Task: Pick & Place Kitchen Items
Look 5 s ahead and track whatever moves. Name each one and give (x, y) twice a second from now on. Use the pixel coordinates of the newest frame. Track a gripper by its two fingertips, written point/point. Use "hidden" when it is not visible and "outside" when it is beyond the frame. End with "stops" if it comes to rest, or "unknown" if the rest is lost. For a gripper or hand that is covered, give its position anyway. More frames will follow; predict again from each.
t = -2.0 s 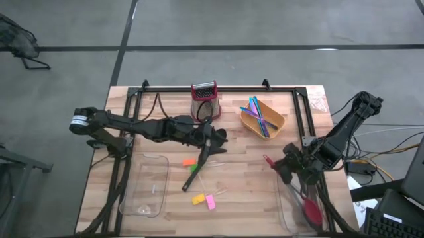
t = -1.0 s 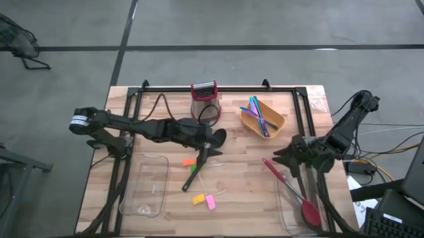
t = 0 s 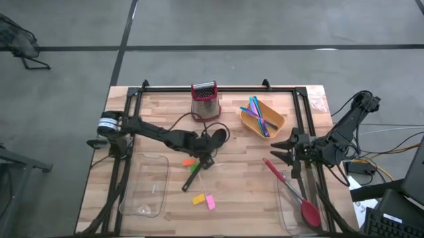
black serving spoon: (205, 158) (202, 157) (208, 156) (213, 155) (217, 155) (220, 156) (220, 157) (219, 155) (217, 154) (219, 150) (223, 143)
robot's left gripper: (207, 149)/(211, 156) (207, 150)/(211, 156) (208, 152)/(209, 154) (219, 151)/(219, 154) (226, 156)/(224, 160) (225, 156)/(224, 159) (224, 156)/(222, 159) (224, 154)/(222, 157) (225, 151)/(223, 155) (217, 136)/(217, 148) (193, 109)/(198, 122)
robot's right gripper: (271, 152)/(271, 146) (271, 150)/(271, 146) (270, 150)/(271, 148) (269, 154)/(269, 151) (265, 154)/(265, 151) (251, 157)/(252, 151) (243, 164)/(245, 157) (242, 166)/(243, 161) (244, 165)/(244, 165) (246, 158)/(246, 158) (249, 154)/(249, 154)

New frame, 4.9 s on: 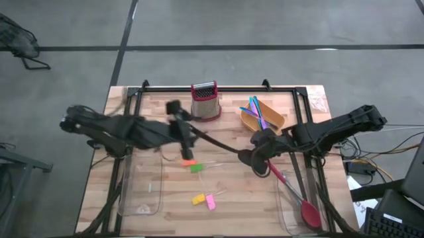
black serving spoon: (222, 145) (227, 138) (229, 125) (224, 129) (223, 130) (223, 132) (221, 136) (222, 141) (225, 147) (228, 152) (227, 152)
robot's left gripper: (200, 113)/(204, 127) (185, 107)/(190, 120) (194, 110)/(199, 123) (212, 120)/(215, 132) (219, 117)/(223, 129) (225, 129)/(225, 130) (223, 133)/(224, 135) (224, 141)/(224, 142) (230, 148)/(230, 149) stops
robot's right gripper: (249, 154)/(249, 154) (250, 147)/(250, 147) (250, 136)/(250, 136) (243, 138)/(243, 138) (242, 139)/(242, 138) (242, 140)/(242, 140) (246, 145)/(246, 143) (243, 143)/(244, 135) (230, 149)/(230, 140) (221, 151)/(221, 140) (221, 147)/(221, 145)

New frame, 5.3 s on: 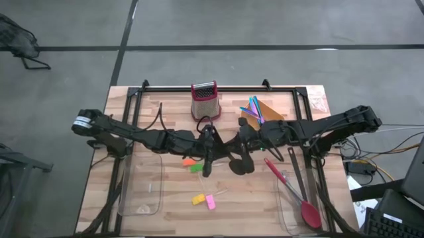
black serving spoon: (227, 151) (238, 148) (261, 167) (281, 184) (280, 193) (282, 196) stops
robot's left gripper: (230, 150)/(230, 152) (228, 147)/(228, 154) (226, 145)/(226, 156) (226, 145)/(226, 156) (225, 146)/(225, 157) (219, 151)/(220, 161) (212, 161)/(212, 171) (211, 162)/(211, 171) (206, 163)/(206, 173) (207, 180)/(203, 188) (206, 181)/(203, 189)
robot's right gripper: (222, 148)/(222, 147) (232, 145)/(232, 144) (258, 156)/(258, 156) (273, 173)/(273, 173) (277, 181)/(277, 179) (277, 181)/(278, 177) (268, 166)/(269, 161) (247, 166)/(247, 166) (258, 139)/(258, 139) (274, 144)/(274, 144) (277, 144)/(277, 144)

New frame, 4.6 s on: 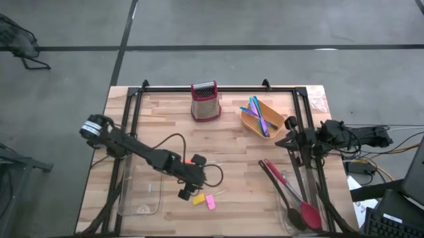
pink silicone brush: (206, 192) (206, 192) (206, 192) (207, 192) (209, 191) (203, 185) (175, 178) (153, 172) (143, 168) (144, 185) (146, 191)
robot's left gripper: (208, 180)/(204, 188) (206, 182)/(203, 189) (207, 182)/(203, 189) (209, 183)/(206, 188) (207, 187)/(207, 187) (204, 184)/(204, 184) (170, 182)/(170, 183) (147, 170)/(147, 170) (134, 170)/(135, 171) (139, 176)/(140, 179) (170, 166)/(171, 174)

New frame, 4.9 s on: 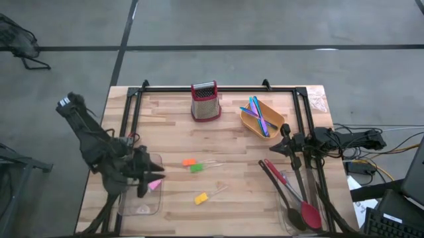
orange silicone brush: (198, 162) (198, 162) (198, 162) (198, 162) hidden hidden (184, 166) (160, 172) (141, 178) (137, 182) (138, 185)
robot's left gripper: (164, 169)/(165, 175) (196, 170)/(198, 181) (202, 162)/(205, 171) (206, 162)/(208, 170) (203, 163)/(204, 171) (206, 167)/(206, 169) (206, 164)/(207, 166) (173, 172)/(173, 173) (141, 172)/(142, 173) (146, 177)/(147, 178) (149, 176)/(150, 177)

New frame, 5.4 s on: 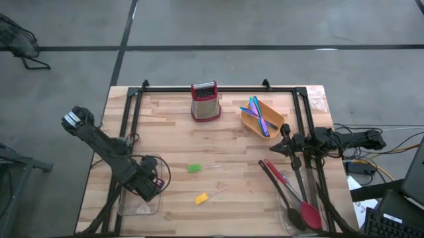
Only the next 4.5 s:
orange silicone brush: (140, 186) (148, 190) stops
robot's left gripper: (149, 176)/(152, 178) (151, 174)/(157, 180) (170, 158)/(175, 166) (192, 152)/(196, 160) (198, 159)/(201, 167) (201, 161)/(202, 169) (199, 164)/(200, 170) (198, 167)/(199, 169) (184, 175)/(185, 177) (145, 179)/(146, 181)

